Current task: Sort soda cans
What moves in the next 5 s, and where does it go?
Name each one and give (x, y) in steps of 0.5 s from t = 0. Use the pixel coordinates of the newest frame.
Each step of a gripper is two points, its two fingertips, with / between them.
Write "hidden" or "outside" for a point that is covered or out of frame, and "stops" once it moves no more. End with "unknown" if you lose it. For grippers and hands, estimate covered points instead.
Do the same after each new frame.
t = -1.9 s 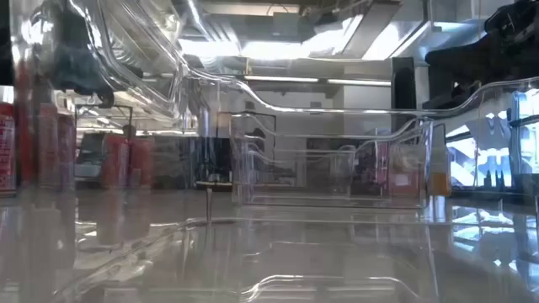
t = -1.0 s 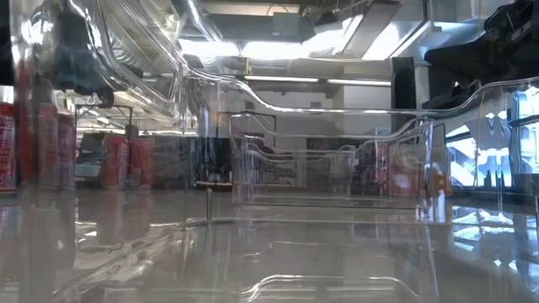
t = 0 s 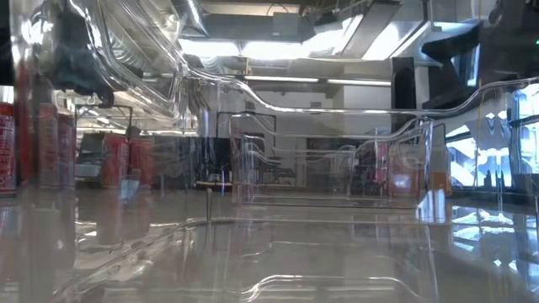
small bottle with pink label: (403, 170) (403, 170) (403, 170) (403, 170) (403, 170) (403, 170) (403, 170) (403, 170) (402, 169) (393, 161) (379, 128)
robot's left gripper: (145, 81)/(144, 80) (142, 31)/(141, 30) (141, 24)/(141, 23) (148, 36)/(148, 35) (148, 36)/(148, 35) (150, 42)/(150, 40) (152, 47)/(152, 45) stops
robot's right gripper: (421, 49)/(421, 49) (421, 43)/(421, 43) (414, 27)/(414, 27) (390, 61)/(391, 61) (392, 101)/(393, 101) (397, 138)/(408, 133) (398, 143)/(409, 137) (400, 158)/(409, 151) (403, 167)/(411, 162) (401, 160)/(408, 156) (376, 121)/(386, 120)

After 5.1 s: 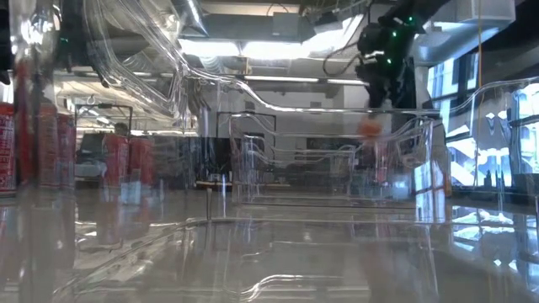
small bottle with pink label: (376, 120) (330, 100) (330, 132) (329, 157) (327, 165) (323, 167) stops
robot's left gripper: (152, 47)/(152, 46) (152, 48)/(152, 46) (152, 50)/(152, 49) (154, 58)/(154, 56) (154, 57)/(154, 56) (154, 57)/(154, 56) (155, 64)/(155, 63) stops
robot's right gripper: (369, 115)/(379, 116) (330, 96)/(337, 99) (319, 119)/(327, 120) (330, 150)/(337, 148) (327, 157)/(335, 155) (337, 152)/(344, 147) (370, 82)/(376, 86) (412, 17)/(417, 39) (483, 32)/(486, 57) outside outside

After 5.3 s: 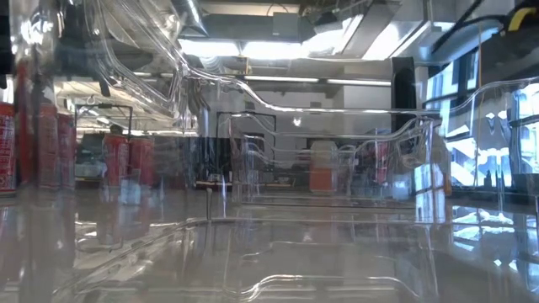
small bottle with pink label: hidden hidden hidden (512, 103) (457, 69) (383, 58) (350, 88) (339, 124) (338, 148) (337, 160) (333, 166)
robot's left gripper: (155, 63)/(155, 62) (155, 63)/(155, 62) (155, 63)/(155, 62) (155, 63)/(155, 62) (155, 62)/(155, 61) (155, 62)/(155, 61) (155, 62)/(155, 61) (155, 64)/(155, 63) (156, 74)/(156, 72) stops
robot's right gripper: outside outside outside outside (454, 50)/(459, 72) (363, 39)/(373, 53) (336, 88)/(346, 92) (332, 120)/(342, 122) (331, 143)/(341, 144) (332, 161)/(342, 161) (331, 161)/(342, 161)

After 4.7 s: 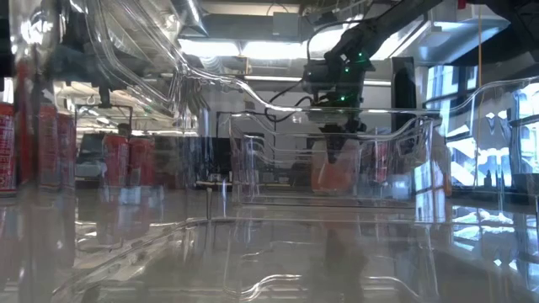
robot's left gripper: (156, 74)/(156, 73) (156, 74)/(156, 73) (156, 74)/(156, 73) (156, 81)/(156, 80) (156, 81)/(156, 80) (156, 84)/(156, 83) stops
robot's right gripper: (331, 162)/(342, 162) (327, 149)/(338, 150) (359, 106)/(370, 108) (396, 103)/(414, 101) (403, 115)/(422, 110) (406, 134)/(424, 128) (417, 147)/(431, 135) (423, 158)/(435, 145) (431, 165)/(441, 151) (428, 167)/(437, 155) (425, 167)/(432, 157)

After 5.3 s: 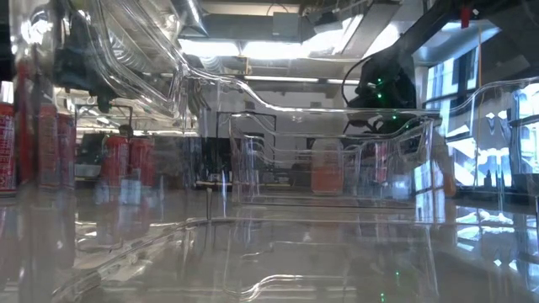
small bottle with orange label: (443, 172) (446, 172) (448, 172) (450, 171) (438, 162) (405, 140) (373, 117) (343, 97) (316, 79) (288, 60) (282, 71)
robot's left gripper: (156, 88)/(156, 87) (156, 88)/(156, 87) (156, 92)/(156, 91) (155, 95)/(155, 94) (155, 94)/(155, 94) (156, 92)/(156, 91) (156, 82)/(156, 82) (165, 51)/(165, 51) (225, 42)/(225, 42) (259, 57)/(259, 57) (264, 77)/(264, 77)
robot's right gripper: (421, 168)/(427, 157) (424, 165)/(431, 153) (430, 158)/(436, 147) (447, 157)/(446, 149) (452, 163)/(449, 155) (432, 151)/(434, 144) (392, 114)/(398, 110) (342, 80)/(349, 81) (317, 64)/(321, 69) (304, 52)/(307, 61) (290, 49)/(294, 57)

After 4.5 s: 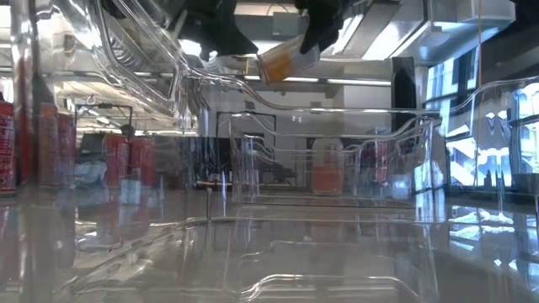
small bottle with orange label: (288, 60) (282, 71) (285, 96) (295, 140) (299, 163) stops
robot's left gripper: (259, 57)/(259, 57) (264, 77)/(264, 77) (255, 88)/(255, 88) (244, 99)/(244, 99) (244, 99)/(244, 99) (244, 99)/(245, 99) (244, 99)/(245, 99) (245, 99)/(245, 99) (245, 99)/(245, 99) (240, 106)/(240, 106) (246, 99)/(246, 99)
robot's right gripper: (304, 52)/(307, 61) (290, 49)/(294, 57) (285, 75)/(290, 79) (300, 124)/(306, 123) (303, 152)/(308, 149) (299, 155)/(306, 152) (301, 143)/(309, 140) (338, 72)/(341, 84) outside/(380, 26) outside/(379, 18) outside/(381, 13)

